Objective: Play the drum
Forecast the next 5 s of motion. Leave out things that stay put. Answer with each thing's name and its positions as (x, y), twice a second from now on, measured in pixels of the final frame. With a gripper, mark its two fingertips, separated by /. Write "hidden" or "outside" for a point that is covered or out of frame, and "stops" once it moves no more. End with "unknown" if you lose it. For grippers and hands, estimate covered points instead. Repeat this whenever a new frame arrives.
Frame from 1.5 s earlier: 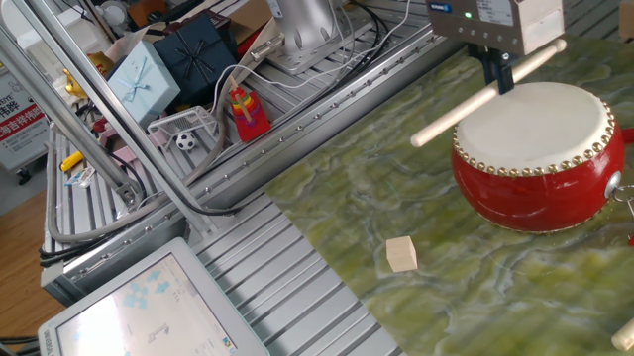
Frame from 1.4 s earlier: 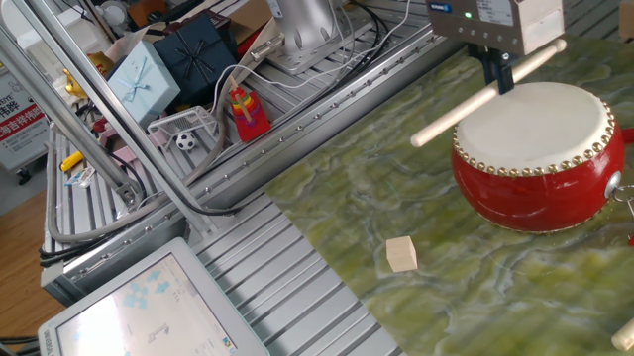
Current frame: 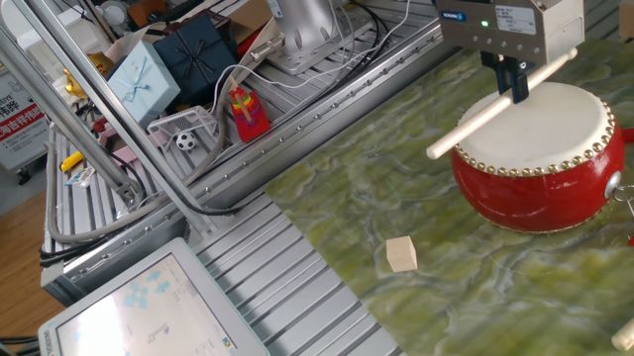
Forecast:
wooden drumstick: (502, 103) (504, 104) (502, 105) (500, 105) (498, 106) (495, 108) (497, 111) (498, 122) stops
gripper: (515, 98)/(510, 96) (518, 99)/(513, 97) (514, 100)/(509, 98) (513, 100)/(508, 98) (509, 103)/(505, 101) (509, 103)/(505, 102) (514, 104)/(499, 99) (521, 104)/(491, 97) (522, 94)/(492, 88) (518, 81)/(488, 75) (506, 71)/(477, 65)

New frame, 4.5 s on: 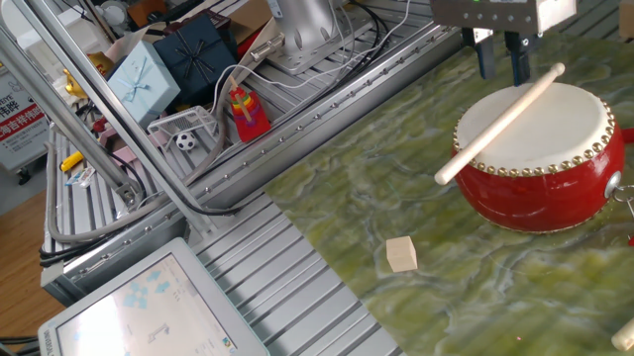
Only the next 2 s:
gripper: (519, 82)/(488, 76) (507, 71)/(478, 65) (492, 64)/(478, 61) (485, 55)/(481, 54) (486, 51)/(482, 50)

